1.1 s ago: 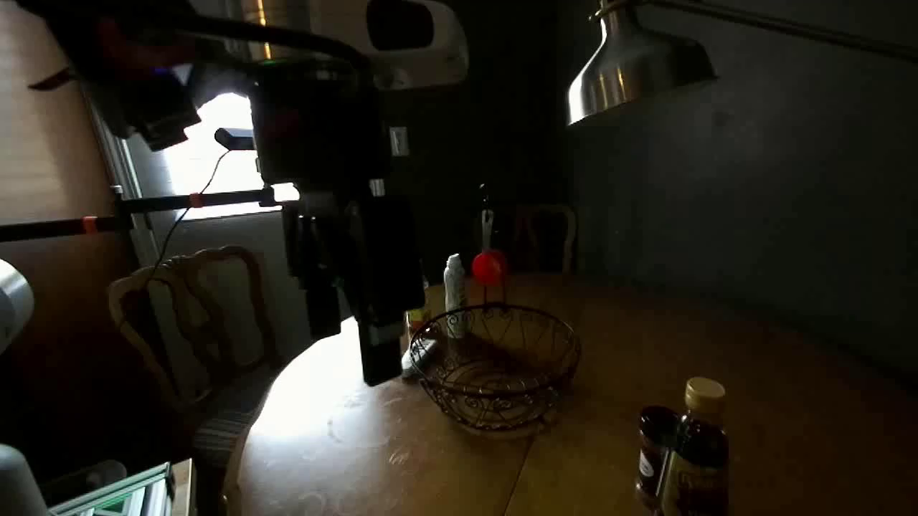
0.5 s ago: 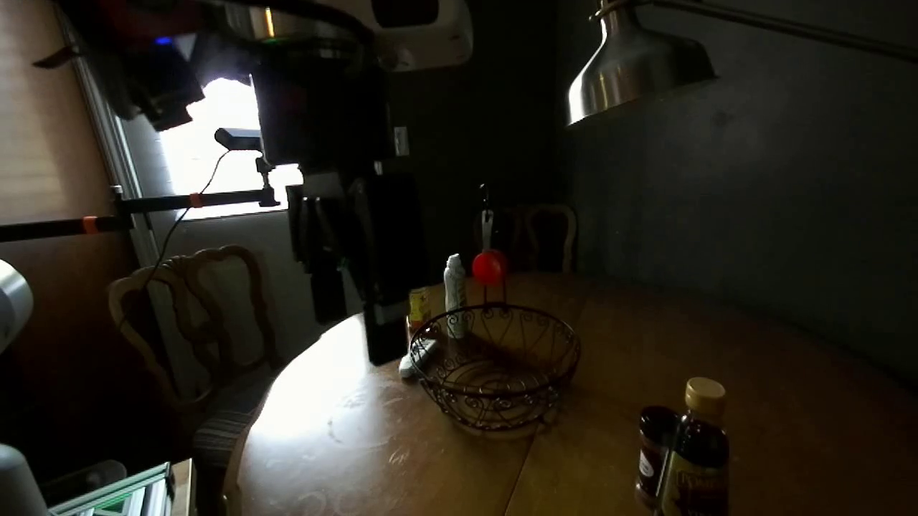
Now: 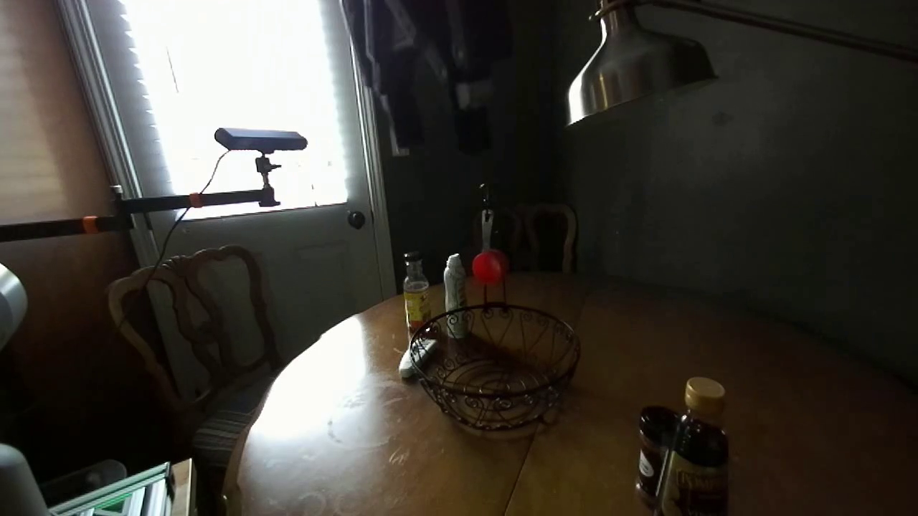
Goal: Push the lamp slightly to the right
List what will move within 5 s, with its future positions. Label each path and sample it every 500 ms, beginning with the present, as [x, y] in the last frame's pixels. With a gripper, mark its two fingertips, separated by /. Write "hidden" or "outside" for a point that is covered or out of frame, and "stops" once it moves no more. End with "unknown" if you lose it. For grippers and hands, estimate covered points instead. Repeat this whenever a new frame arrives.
black robot gripper: [475, 149]/[407, 148] [575, 9]/[544, 13] outside outside outside [669, 56]/[663, 56] [643, 70]/[636, 70] [613, 80]/[606, 79] [585, 83]/[578, 82] [580, 84]/[573, 82] [574, 86]/[568, 83]

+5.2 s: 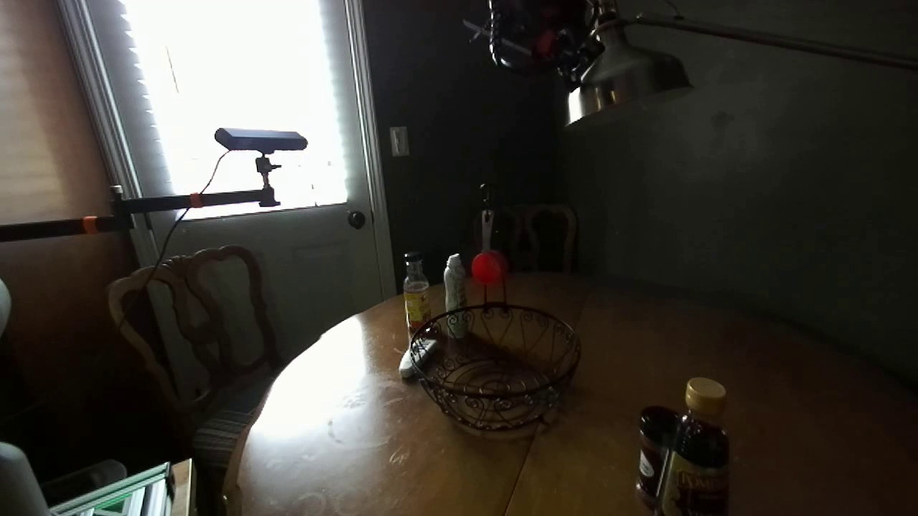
black robot gripper: [572, 86]/[567, 83] [577, 72]/[571, 70] [583, 69]/[577, 67] [591, 83]/[585, 82] [599, 97]/[593, 96] [604, 105]/[598, 103] [604, 110]/[598, 109] [604, 111]/[599, 110] [576, 93]/[566, 90] [513, 105]/[487, 92] [521, 177]/[459, 166]

